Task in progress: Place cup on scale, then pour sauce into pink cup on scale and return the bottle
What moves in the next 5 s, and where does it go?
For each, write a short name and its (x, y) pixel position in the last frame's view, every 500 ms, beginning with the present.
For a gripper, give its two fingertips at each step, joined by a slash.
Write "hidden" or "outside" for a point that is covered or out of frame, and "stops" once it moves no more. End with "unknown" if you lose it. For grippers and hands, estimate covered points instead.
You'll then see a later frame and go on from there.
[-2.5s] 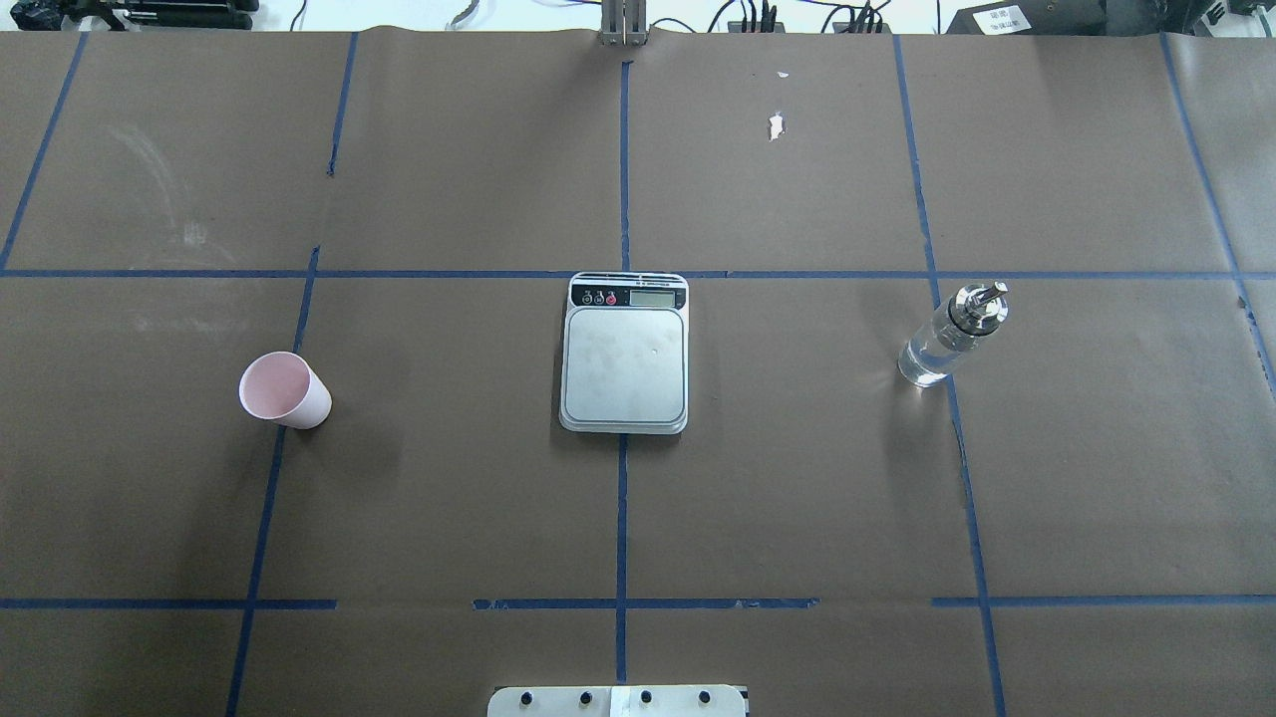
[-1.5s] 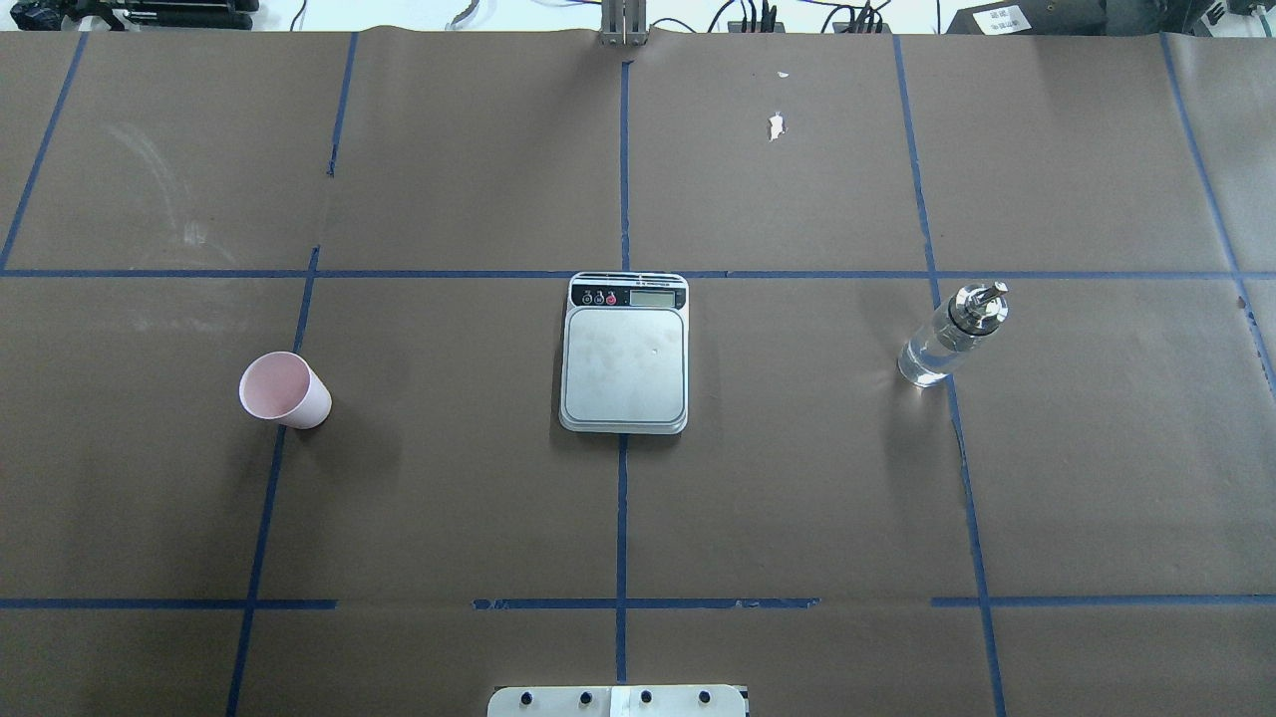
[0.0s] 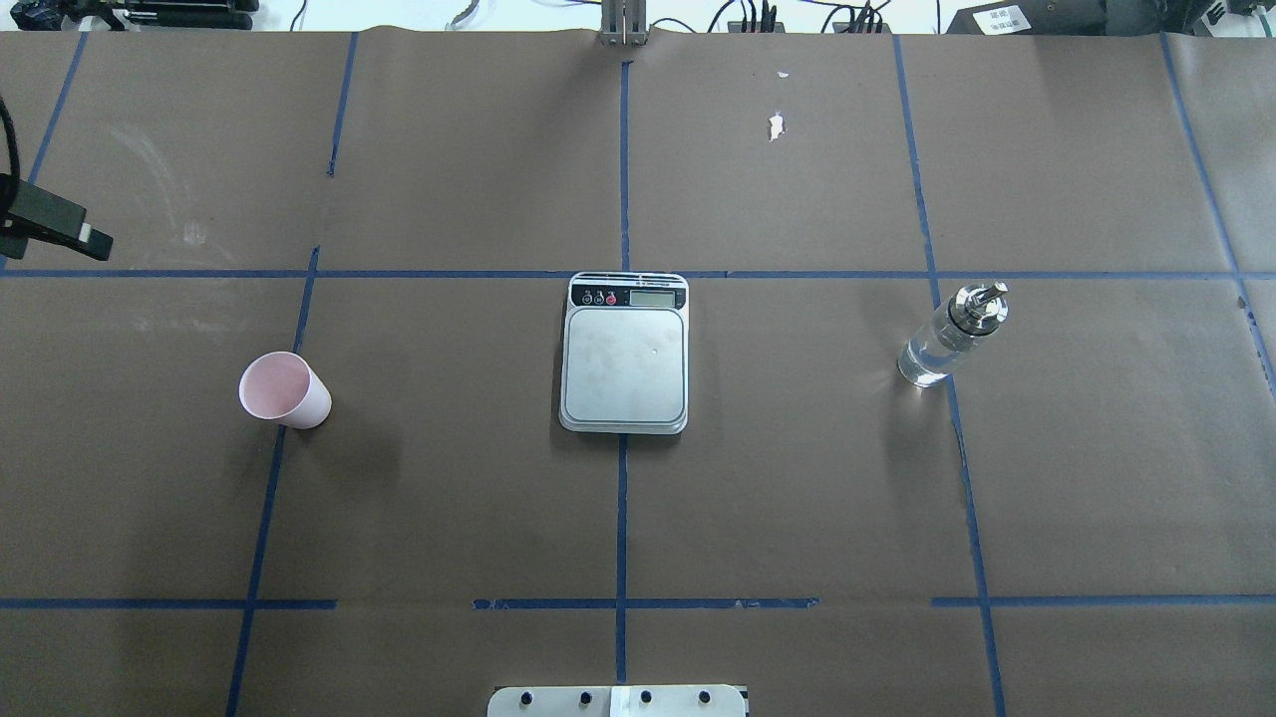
pink cup: (285, 390) (285, 390) (285, 390) (285, 390) (285, 390) (285, 390) (285, 390) (289, 398) (375, 359) (475, 343) (576, 333)
robot's left gripper: (25, 248)/(103, 251) (164, 343)/(249, 334) (184, 351)/(265, 341) (183, 363)/(263, 354) (196, 379)/(275, 372) (208, 391)/(284, 385) (239, 393)/(267, 391) (254, 397)/(257, 397) (320, 368)/(323, 368) (481, 317)/(484, 316) (575, 326)/(577, 325)

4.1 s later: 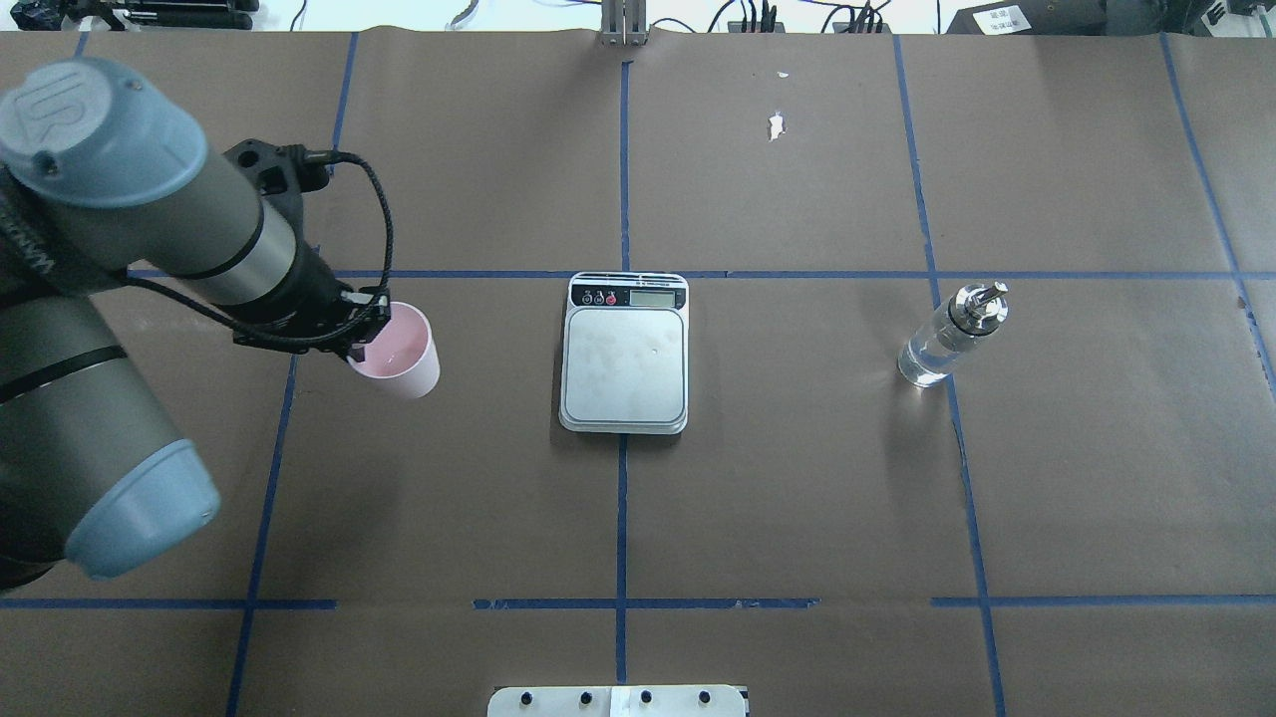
pink cup: (395, 351) (496, 341) (597, 330) (618, 332) (620, 335) stops
robot's left gripper: (348, 356)/(351, 356) (516, 314)/(518, 313) (578, 329)/(580, 328) (589, 349)/(592, 348) (590, 348)/(592, 347) (589, 343)/(592, 342) (564, 342)/(607, 324) (530, 334)/(606, 302) (444, 321)/(529, 297) (378, 296)/(465, 278) (319, 265)/(408, 256)
robot's right gripper: outside outside outside outside outside outside outside (1239, 285)/outside (1144, 330)/(1234, 340) (1045, 379)/(1134, 392) (996, 427)/(1078, 428)

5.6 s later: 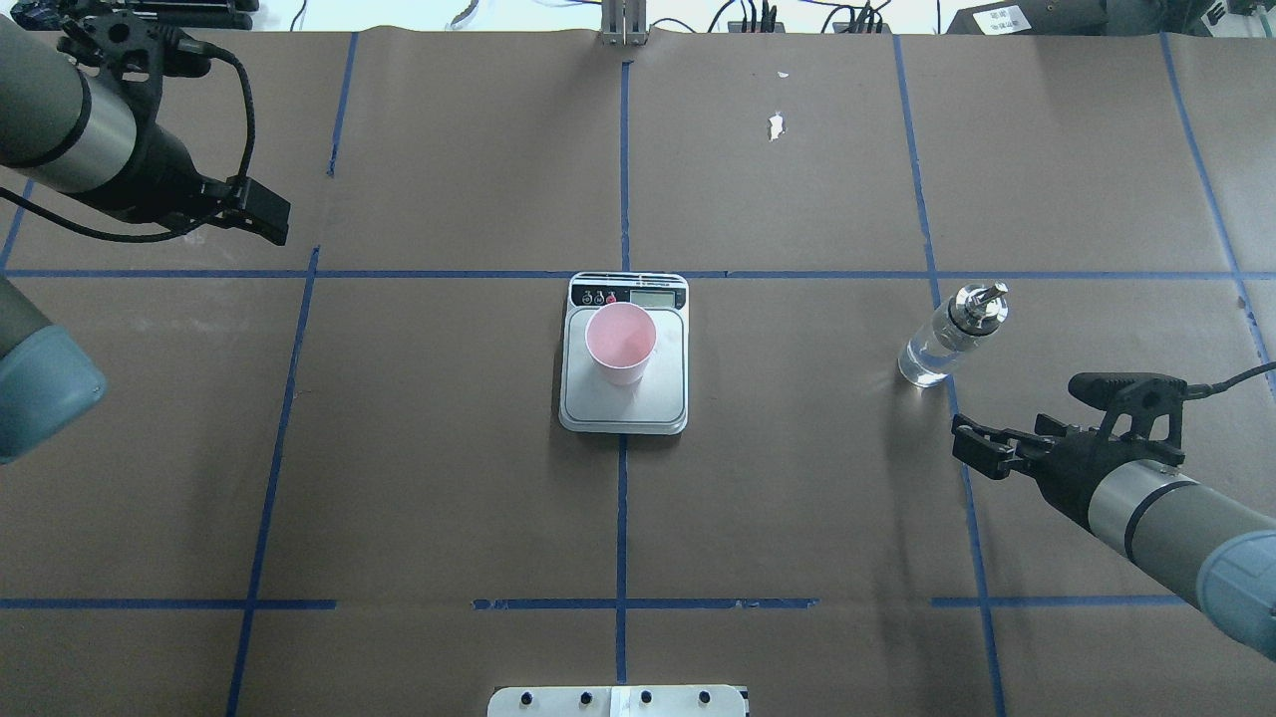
robot's left gripper: (191, 223)/(281, 234) (106, 187)/(197, 209) (72, 172)/(164, 196) stops
robot's right gripper: (958, 422)/(1035, 421) (961, 398)/(1039, 396) (937, 398)/(1016, 390) (910, 400)/(987, 389) (919, 383)/(998, 373) (922, 366)/(1001, 357) (918, 350)/(996, 342) (918, 343)/(996, 335) (917, 337)/(994, 330) (910, 333)/(987, 327) (913, 324)/(969, 320)

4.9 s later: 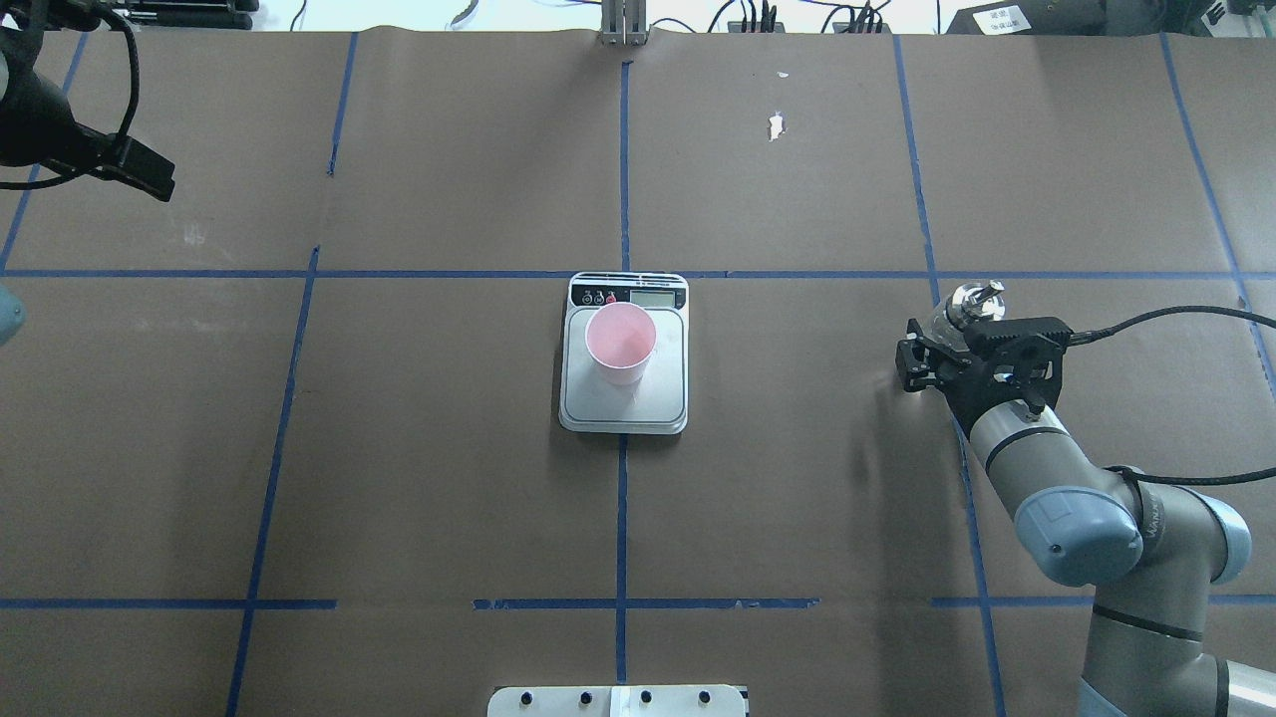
clear glass bottle with metal spout: (947, 335) (936, 313) (939, 296) (915, 261) (910, 232) (898, 214) (886, 207) (868, 230) (843, 258) (817, 272) (801, 281)
robot's left gripper: (73, 167)/(165, 192) (71, 166)/(163, 191) (66, 166)/(158, 192) (20, 165)/(114, 193) outside/(28, 196) outside/(1, 203) outside/(1, 205) outside outside outside outside
robot's right gripper: (911, 327)/(977, 322) (899, 307)/(952, 301) (908, 294)/(964, 279) (886, 259)/(943, 239) (878, 229)/(937, 207) (873, 221)/(933, 199) (866, 211)/(925, 188) (858, 231)/(915, 201) (824, 254)/(874, 220) (800, 271)/(843, 236) (788, 285)/(825, 251)

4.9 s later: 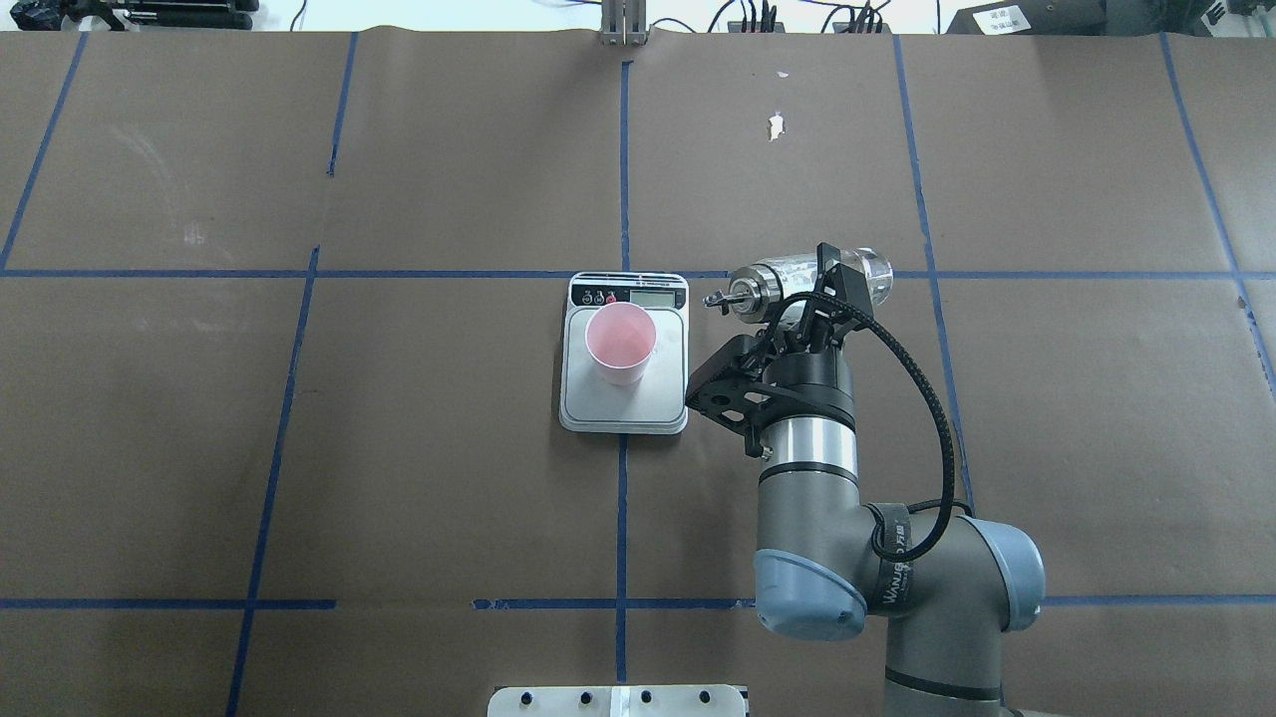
clear glass bottle with metal spout: (803, 285) (790, 257) (780, 240) (780, 244) (771, 250) (768, 261) stops
robot's right gripper: (789, 285)/(826, 250) (780, 264)/(817, 230) (764, 242)/(801, 206) (768, 246)/(800, 213) (760, 252)/(789, 220) (758, 257)/(785, 228) (756, 266)/(780, 238) (758, 264)/(778, 238) stops

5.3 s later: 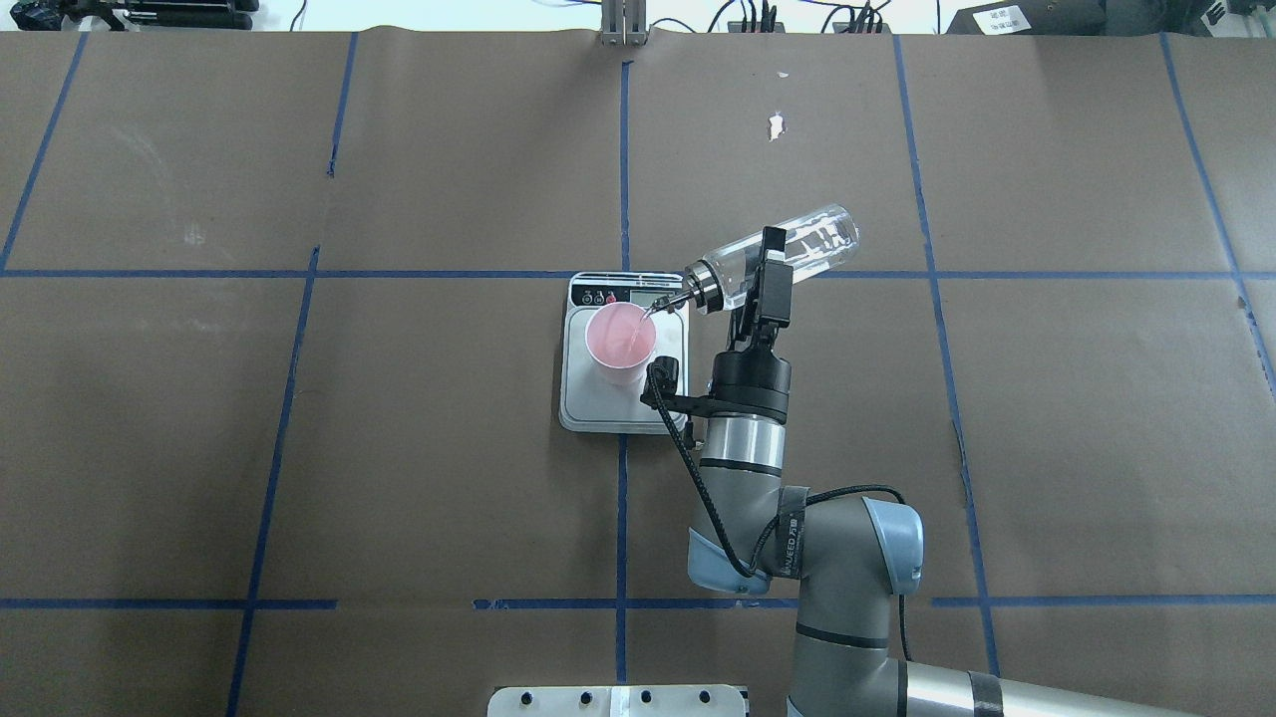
clear glass bottle with metal spout: (768, 259) (771, 255) (773, 250) (774, 247) (766, 243) (757, 241) (751, 241) (744, 244) (758, 242) (789, 237) (817, 233)
robot's right gripper: (760, 252)/(775, 230) (762, 248)/(778, 226) (764, 244)/(780, 222) (766, 240)/(782, 218) (764, 239)/(779, 216) (749, 232)/(765, 209) (743, 235)/(762, 212) (735, 238)/(763, 213) (739, 233)/(779, 208) (765, 229)/(815, 207) (814, 219)/(869, 206)

